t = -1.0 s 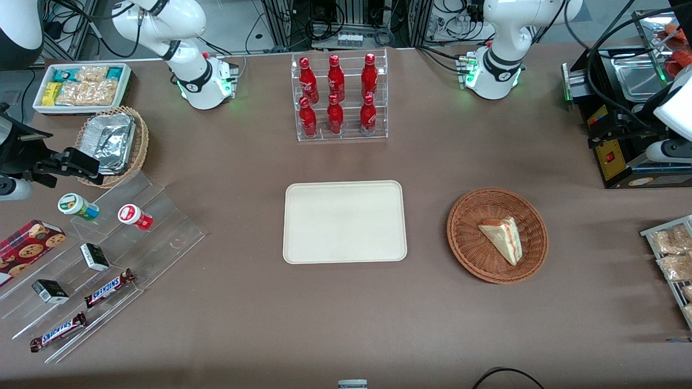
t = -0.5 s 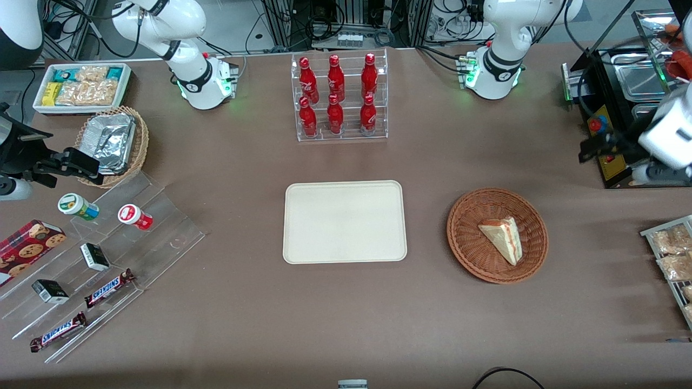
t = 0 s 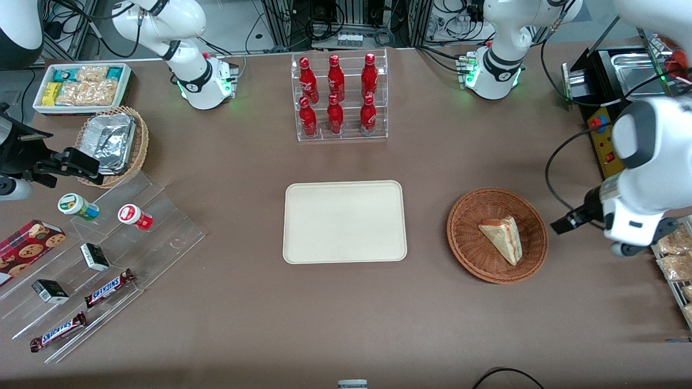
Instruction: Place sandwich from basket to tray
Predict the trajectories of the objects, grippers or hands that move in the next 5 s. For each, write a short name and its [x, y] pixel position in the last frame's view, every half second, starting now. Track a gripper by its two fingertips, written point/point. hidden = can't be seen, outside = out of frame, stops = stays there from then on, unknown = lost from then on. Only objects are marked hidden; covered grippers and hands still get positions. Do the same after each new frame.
triangular sandwich: [502, 238] [502, 238] [502, 239] [501, 238] [495, 234] [464, 227] [404, 225] [366, 230] [360, 228] [353, 226] [351, 226]
gripper: [554, 227]/[584, 209] [515, 237]/[539, 220] [502, 238]/[524, 221] [500, 238]/[515, 225] [500, 228]/[506, 224] [463, 216]/[468, 214] [396, 213]/[401, 212] [359, 219]/[364, 219] [350, 217]/[355, 217] [342, 218]/[361, 216] [389, 201]/[424, 188]

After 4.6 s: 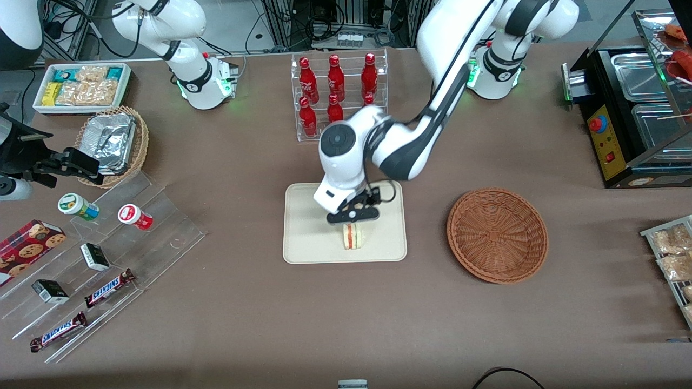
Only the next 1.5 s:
gripper: [344, 213]/[369, 209] [414, 199]/[451, 185] [528, 175]/[569, 169] [575, 157]/[615, 157]

